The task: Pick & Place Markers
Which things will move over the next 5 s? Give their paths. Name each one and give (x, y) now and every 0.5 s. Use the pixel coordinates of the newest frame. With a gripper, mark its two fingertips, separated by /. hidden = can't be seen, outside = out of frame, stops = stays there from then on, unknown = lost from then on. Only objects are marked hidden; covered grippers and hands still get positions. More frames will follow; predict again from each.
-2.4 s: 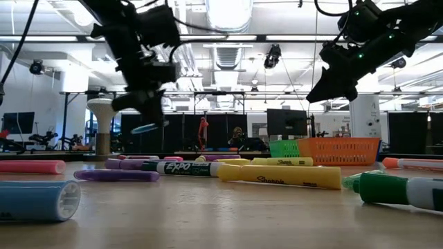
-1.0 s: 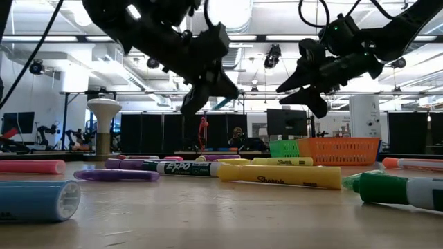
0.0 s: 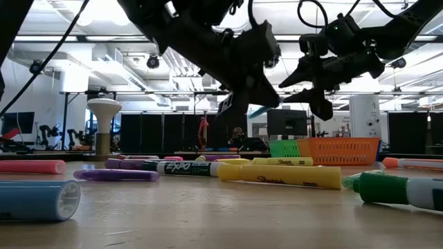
slim blue highlighter: (266, 108) (275, 104) (276, 97) (265, 84) (254, 72) (246, 65) (242, 63) (244, 63) (261, 72) (275, 89) (289, 99)
robot's left gripper: (275, 103)/(275, 105) (292, 92)/(293, 93) (271, 73)/(272, 72) (245, 67)/(245, 65) (245, 62)/(245, 60) (249, 63)/(249, 61) (248, 65)/(248, 63) (247, 65)/(248, 64) (234, 60)/(234, 57) (202, 67)/(202, 67) (190, 64)/(190, 64)
robot's right gripper: (279, 88)/(282, 100) (278, 84)/(280, 96) (281, 88)/(280, 96) (271, 87)/(269, 83) (262, 70)/(261, 58) (242, 73)/(240, 61) (238, 68)/(237, 61) (238, 65)/(237, 61) (255, 74)/(255, 73) (268, 91)/(269, 91) (280, 101)/(281, 101)

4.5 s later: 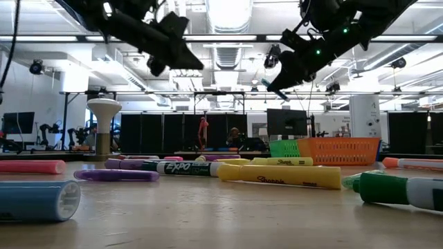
slim blue highlighter: (275, 89) (289, 99) (310, 108) (330, 118) (342, 129) hidden hidden hidden hidden hidden hidden
robot's left gripper: (202, 67)/(202, 67) (190, 64)/(190, 64) (178, 47)/(178, 47) (172, 60)/(172, 60) (168, 69)/(168, 69) (167, 70)/(168, 69) (168, 42)/(168, 40) (156, 83)/(156, 82) (123, 127)/(124, 122) (119, 145)/(118, 144) (119, 158)/(116, 159)
robot's right gripper: (268, 91)/(269, 91) (280, 101)/(281, 101) (306, 111)/(308, 111) (332, 119)/(335, 119) (337, 137)/(340, 137) (339, 149)/(345, 147) (320, 125)/(324, 126) (313, 110)/(314, 110) (311, 104)/(312, 105) stops

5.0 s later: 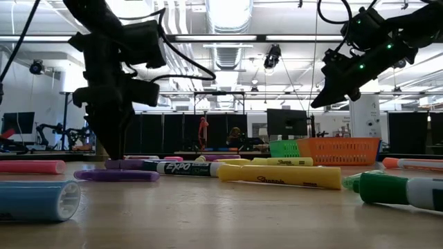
thick purple highlighter: (137, 165) (137, 163) (156, 145) (198, 106) (209, 94) (217, 86) (218, 84) (263, 104) (311, 126) hidden hidden
robot's left gripper: (118, 159)/(115, 159) (113, 168)/(109, 170) (115, 149)/(114, 148) (181, 104)/(182, 100) (194, 89)/(196, 84) (193, 88)/(195, 83) (194, 89)/(197, 81) (205, 77)/(206, 68) (210, 65)/(210, 61) (205, 69)/(206, 65) (190, 79)/(190, 78)
robot's right gripper: (312, 107)/(312, 107) (311, 107)/(312, 107) (306, 96)/(307, 97) (285, 90)/(285, 90) (238, 92)/(237, 82) (222, 104)/(219, 94) (225, 96)/(224, 93) (304, 118)/(303, 116) (330, 136)/(329, 135) (337, 152)/(336, 150) (339, 124)/(341, 124)

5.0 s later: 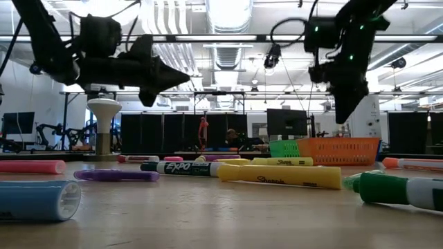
slim purple highlighter: hidden hidden hidden hidden hidden (424, 129) (354, 120) hidden hidden hidden hidden
robot's left gripper: (189, 79)/(189, 78) (187, 80)/(187, 80) (185, 82)/(185, 82) (185, 83)/(185, 83) (185, 85)/(185, 85) (185, 85)/(185, 85) (184, 87)/(184, 87) (184, 88)/(184, 88) (184, 89)/(184, 88) (186, 99)/(186, 98) (166, 131)/(169, 129)
robot's right gripper: (340, 123)/(341, 123) (395, 110)/(395, 110) outside outside outside outside (327, 113)/(331, 114) (336, 137)/(339, 137) (335, 146)/(341, 144) (319, 125)/(320, 125) (309, 106)/(309, 107)

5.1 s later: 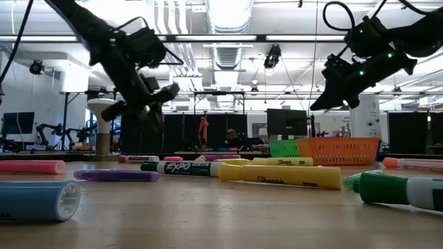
white marker with red cap: (138, 159) (138, 159) (138, 159) (138, 159) (138, 159) (134, 159) (126, 157) (144, 145) (174, 134) (199, 120) (207, 109)
robot's left gripper: (157, 131)/(163, 129) (141, 138)/(153, 133) (134, 152)/(147, 148) (129, 144)/(140, 144) (140, 150)/(141, 151) (145, 162)/(142, 164) (134, 162)/(132, 163) (147, 151)/(143, 152) (187, 139)/(184, 142) (216, 124)/(212, 128) (216, 113)/(212, 118)
robot's right gripper: (311, 110)/(311, 110) (310, 112)/(310, 112) (306, 106)/(306, 106) (306, 106)/(306, 106) (306, 106)/(306, 106) (306, 105)/(306, 105) (306, 105)/(306, 105) (306, 105)/(306, 105) (304, 108)/(304, 108) (285, 102)/(286, 103) (257, 86)/(256, 98)

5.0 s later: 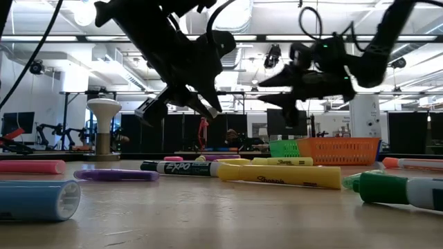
white marker with red cap: (207, 109) (206, 108) (206, 109) (206, 111) (216, 113) (252, 112) (288, 128) hidden hidden hidden hidden
robot's left gripper: (216, 113)/(212, 118) (216, 112)/(212, 117) (216, 114)/(211, 119) (215, 115)/(210, 121) (218, 102)/(212, 110) (218, 96)/(218, 96) (197, 84)/(197, 84) (194, 89)/(194, 89) (191, 94)/(191, 94) (185, 103)/(185, 103) (186, 107)/(186, 107)
robot's right gripper: (257, 86)/(256, 98) (219, 95)/(218, 109) (197, 95)/(195, 108) (192, 99)/(191, 105) (203, 97)/(203, 102) (251, 104)/(253, 106) (284, 131)/(287, 132) (286, 147)/(291, 147) (293, 139)/(299, 139) (295, 117)/(295, 117) (284, 98)/(286, 100)

